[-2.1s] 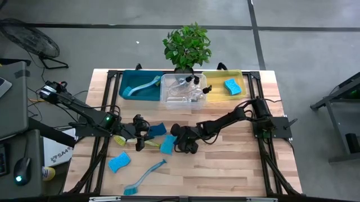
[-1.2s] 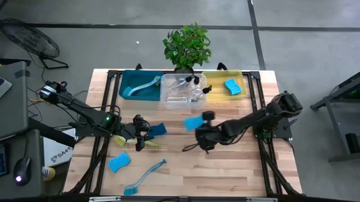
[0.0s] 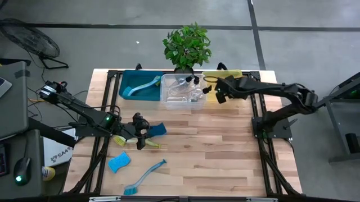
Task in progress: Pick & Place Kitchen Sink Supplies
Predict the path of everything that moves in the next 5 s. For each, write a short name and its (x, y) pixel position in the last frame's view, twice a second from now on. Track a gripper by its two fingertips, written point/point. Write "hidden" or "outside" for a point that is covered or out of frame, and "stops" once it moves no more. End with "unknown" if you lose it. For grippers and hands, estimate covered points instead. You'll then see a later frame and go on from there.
robot's left gripper: (153, 128)/(155, 134) (153, 126)/(155, 133) (153, 126)/(155, 133) (153, 126)/(155, 133) (153, 128)/(154, 135) (146, 134)/(148, 140) (139, 141)/(140, 148) (135, 137)/(135, 144) (135, 138)/(135, 145) (133, 137)/(134, 144) (132, 137)/(132, 143)
robot's right gripper: (232, 91)/(232, 91) (233, 85)/(233, 85) (233, 86)/(234, 86) (230, 87)/(235, 85) (234, 84)/(239, 82) (237, 88)/(242, 85) (237, 100)/(241, 96) (230, 112)/(233, 107) (223, 116)/(226, 112) (218, 130)/(219, 124) (218, 133)/(220, 126)

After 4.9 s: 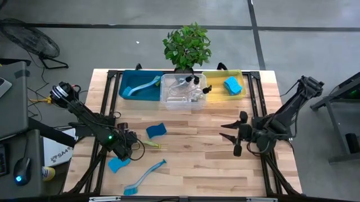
yellow-green dish brush: (136, 142) (136, 142) (137, 142) (139, 140) (139, 127) (137, 98) (139, 73) (135, 70) (135, 73) (137, 78) (138, 82)
robot's left gripper: (132, 137)/(132, 143) (131, 139)/(131, 144) (132, 141)/(132, 143) (135, 139)/(136, 141) (136, 125)/(137, 128) (129, 97)/(130, 99) (132, 77)/(133, 78) (129, 72)/(130, 73) (132, 78)/(133, 80) (133, 80)/(134, 82) (133, 85)/(134, 86)

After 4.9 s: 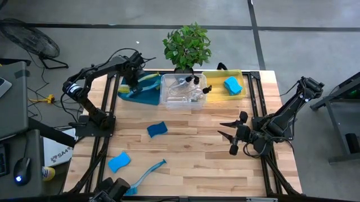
robot's left gripper: (133, 85)/(134, 86) (133, 85)/(134, 87) (133, 85)/(134, 86) (133, 83)/(134, 84) (133, 85)/(134, 87) (134, 87)/(134, 88) (133, 86)/(134, 89) (131, 84)/(134, 90) (131, 81)/(134, 87) (133, 86)/(136, 92) (138, 105)/(141, 112)

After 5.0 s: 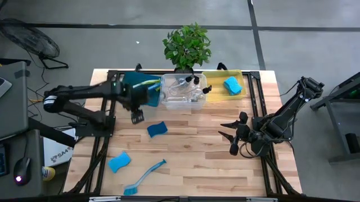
blue dish brush: (144, 177) (144, 177) (144, 177) (144, 177) (144, 177) (142, 176) (140, 171) (139, 166) (141, 155) (137, 129) (133, 99)
robot's left gripper: (138, 105)/(141, 112) (135, 130)/(138, 138) (137, 150)/(140, 157) (144, 164)/(147, 171) (145, 168)/(148, 175) (144, 167)/(147, 172) (144, 168)/(145, 170) (144, 162)/(145, 163) (146, 151)/(146, 153) (136, 123)/(137, 125) (133, 95)/(134, 96)

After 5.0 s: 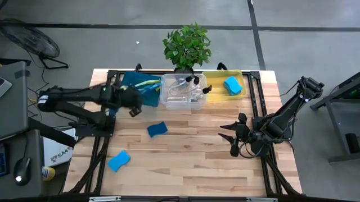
blue dish brush: (133, 99) (134, 86) (136, 86) (140, 89) (141, 91) (141, 92) stops
robot's left gripper: (133, 95)/(134, 96) (137, 83)/(138, 84) (138, 84)/(139, 85) (143, 87)/(143, 88) (143, 88)/(144, 89) (143, 89)/(144, 91) (143, 88)/(145, 92) (140, 84)/(143, 89) (137, 88)/(140, 94) (138, 108)/(140, 113) (144, 122)/(145, 128)

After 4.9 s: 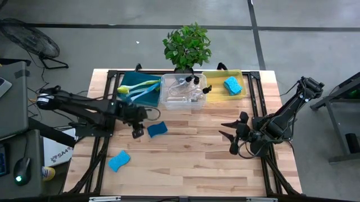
dark blue sponge: (157, 129) (157, 129) (157, 129) (157, 129) (157, 129) (158, 130) (161, 133) (170, 134) (177, 130) (180, 130) (181, 131)
robot's left gripper: (143, 120)/(145, 126) (144, 124)/(146, 131) (148, 125)/(149, 131) (149, 124)/(151, 130) (149, 127)/(151, 131) (150, 131)/(150, 131) (154, 134)/(154, 134) (162, 134)/(162, 134) (168, 130)/(168, 130) (171, 129)/(171, 129) (173, 130)/(173, 130)
robot's right gripper: (219, 130)/(221, 124) (220, 124)/(223, 118) (220, 127)/(222, 121) (219, 128)/(222, 122) (219, 128)/(222, 122) (219, 128)/(222, 122) (219, 130)/(221, 123) (214, 135)/(217, 130) (197, 141)/(200, 135) (190, 138)/(191, 132) (187, 134)/(189, 129)

